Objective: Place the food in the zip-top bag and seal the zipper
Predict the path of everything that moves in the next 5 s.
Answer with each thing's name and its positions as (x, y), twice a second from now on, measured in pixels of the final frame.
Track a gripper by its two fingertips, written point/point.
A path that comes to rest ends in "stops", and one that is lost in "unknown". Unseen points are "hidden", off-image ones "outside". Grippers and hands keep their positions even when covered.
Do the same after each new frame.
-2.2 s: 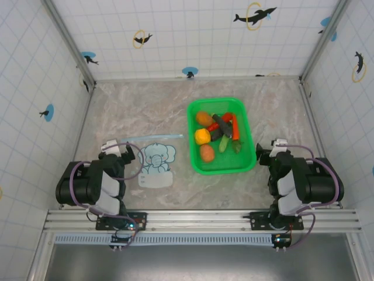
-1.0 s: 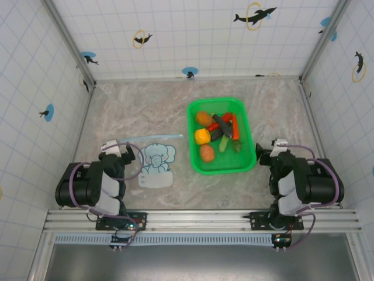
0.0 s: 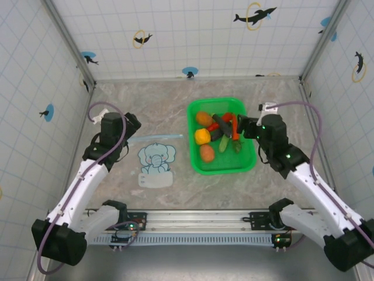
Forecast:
clear zip-top bag with elephant print: (154, 163) (154, 163) (154, 163) (153, 158) (150, 146) (152, 143) (161, 151) (168, 151) stops
robot's left gripper: (118, 130)/(134, 116) (137, 143)/(145, 124) (143, 148)/(148, 134) (145, 146)/(147, 141) (148, 122)/(149, 122) (168, 136)/(168, 136) (173, 143)/(176, 143) (181, 153)/(190, 154) (177, 144)/(188, 145) (177, 149)/(184, 151) (181, 150)/(181, 150)
robot's right gripper: (238, 116)/(260, 117) (224, 139)/(246, 140) (220, 140)/(242, 139) (220, 140)/(242, 139) (212, 135)/(232, 133) (182, 145)/(198, 140) (185, 147)/(185, 147) (189, 144)/(189, 144) (189, 146)/(189, 146) (187, 150)/(188, 150) (188, 149)/(188, 149)

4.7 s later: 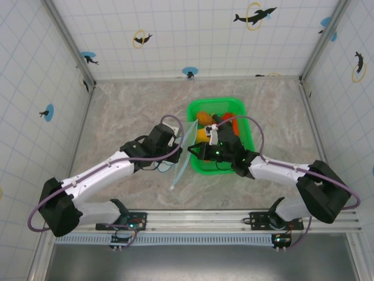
clear zip-top bag with elephant print: (168, 152) (166, 150) (163, 142) (166, 140) (163, 142) (162, 142) (163, 141) (164, 139) (167, 137) (171, 133) (171, 129)
dark purple eggplant: (221, 125) (221, 125) hidden hidden (221, 125) (222, 125) (222, 124) (223, 119) (203, 115) (183, 113) (179, 123)
robot's left gripper: (177, 149)/(181, 151) (181, 149)/(181, 149) (157, 128)/(157, 128) (165, 131)/(166, 131) (166, 135)/(166, 135) (169, 132)/(169, 132) (170, 131)/(171, 131) (170, 131)/(170, 131) (171, 126)/(171, 126) (172, 123)/(173, 122) (172, 118)/(172, 118)
robot's right gripper: (188, 149)/(188, 149) (188, 149)/(189, 149) (198, 140)/(199, 140) (185, 132)/(195, 130) (219, 122)/(230, 122) (220, 125)/(233, 125) (218, 123)/(225, 123) (222, 120)/(226, 120) (209, 111)/(212, 111) (180, 112)/(183, 112) (176, 118)/(183, 118)

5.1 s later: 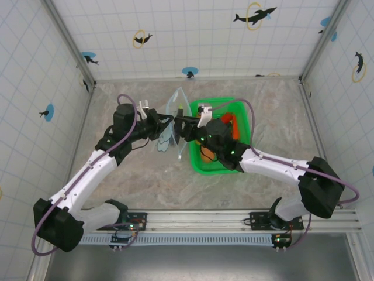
clear zip-top bag with elephant print: (171, 129) (171, 131) (167, 135) (164, 140) (162, 142) (160, 145) (163, 142) (165, 140) (165, 140) (169, 134) (169, 132)
dark purple eggplant: (178, 125) (162, 152) (155, 159) (150, 165) (147, 166) (143, 168) (147, 166) (150, 164) (150, 164) (158, 159) (155, 152)
light green cucumber: hidden hidden hidden (226, 138) (225, 138) (223, 137) (216, 128) (201, 119) (178, 119) (178, 120) (160, 146)
robot's left gripper: (172, 117)/(172, 117) (171, 118)/(171, 118) (166, 123)/(166, 123) (166, 124)/(166, 124) (166, 127)/(166, 127) (166, 131)/(166, 130) (166, 127)/(166, 127) (170, 126)/(170, 126) (171, 126)/(171, 126) (171, 120)/(171, 119) (170, 115)/(170, 115)
robot's right gripper: (176, 119)/(184, 118) (176, 119)/(184, 117) (213, 108)/(221, 108) (224, 134)/(232, 136) (221, 137)/(230, 140) (222, 139)/(227, 141) (221, 129)/(226, 131) (199, 119)/(203, 119) (176, 119)/(180, 118) (174, 119)/(178, 119) (175, 127)/(188, 126)

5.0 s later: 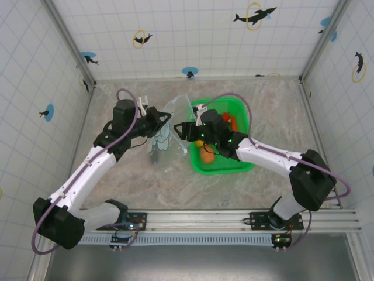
dark purple eggplant: (155, 152) (154, 159) stops
light green cucumber: (160, 146) (160, 154) stops
orange carrot with green leaves: (236, 132) (236, 132) (236, 132) (236, 132) (236, 132) (232, 132) (229, 127) (208, 108) (179, 97) (171, 101) (170, 115)
robot's left gripper: (170, 115)/(170, 115) (168, 119)/(168, 118) (167, 119)/(167, 119) (162, 121)/(162, 121) (161, 119)/(161, 119) (162, 120)/(162, 120) (162, 121)/(163, 121) (164, 120)/(164, 120) (165, 120)/(165, 120) (166, 119)/(166, 118) (163, 117)/(164, 117)
robot's right gripper: (175, 127)/(188, 126) (175, 123)/(187, 121) (191, 107)/(202, 106) (222, 127)/(235, 128) (226, 127)/(237, 127) (228, 132)/(234, 132) (229, 123)/(235, 124) (203, 108)/(208, 107) (176, 100)/(181, 97) (168, 102)/(172, 99) (167, 119)/(172, 117)

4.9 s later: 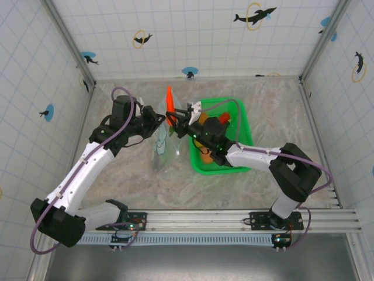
dark purple eggplant: (157, 158) (152, 158) (155, 158) (161, 157) (165, 157) (156, 159) (148, 161) (155, 160) (162, 159) stops
light green cucumber: (161, 155) (156, 155) (158, 155) (164, 153) (167, 153) (160, 156) (154, 158) (160, 156) (166, 155) stops
orange carrot with green leaves: (170, 110) (169, 132) (165, 138) (167, 137) (168, 138) (164, 141) (160, 143) (165, 142) (171, 141) stops
dark purple eggplant: (219, 132) (219, 132) (219, 132) (219, 132) (219, 132) (220, 131) (221, 131) (214, 119) (206, 108) (191, 125) (175, 143)
robot's left gripper: (164, 117)/(164, 117) (162, 116)/(162, 116) (160, 115)/(160, 115) (155, 116)/(155, 116) (149, 116)/(149, 116) (154, 120)/(154, 120) (155, 120)/(155, 120) (159, 118)/(159, 117) (161, 118)/(161, 118) stops
robot's right gripper: (167, 112)/(172, 110) (167, 127)/(176, 123) (172, 117)/(181, 114) (199, 103)/(208, 102) (215, 124)/(225, 127) (215, 129)/(226, 133) (219, 129)/(226, 132) (222, 123)/(228, 125) (202, 110)/(209, 109) (171, 106)/(178, 103) (169, 121)/(180, 117)

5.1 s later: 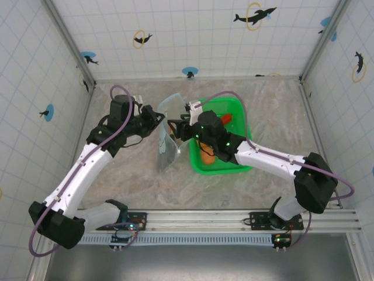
orange carrot with green leaves: (171, 140) (170, 139) (168, 138) (167, 138) (166, 137) (165, 136) (165, 136) (167, 137) (169, 138) stops
red chili pepper: (219, 123) (219, 123) (219, 123) (219, 123) (219, 124) (220, 124) (220, 121) (217, 110) (199, 103) (180, 108) (174, 115)
yellow bell pepper: (203, 138) (203, 138) (203, 138) (203, 139) (203, 141) (206, 144) stops
robot's left gripper: (163, 116)/(163, 116) (162, 116)/(162, 116) (159, 115)/(159, 115) (157, 115)/(157, 115) (156, 114)/(156, 114) (155, 114)/(155, 114) (155, 114)/(155, 114) (156, 115)/(156, 115) (160, 116)/(160, 116) (162, 116)/(162, 116) (163, 113)/(163, 113)
robot's right gripper: (169, 121)/(181, 117) (173, 116)/(184, 112) (217, 100)/(226, 103) (217, 112)/(226, 118) (217, 119)/(226, 125) (221, 121)/(226, 125) (224, 114)/(229, 119) (223, 103)/(229, 107) (198, 93)/(205, 92) (172, 104)/(179, 100) (173, 115)/(179, 112)

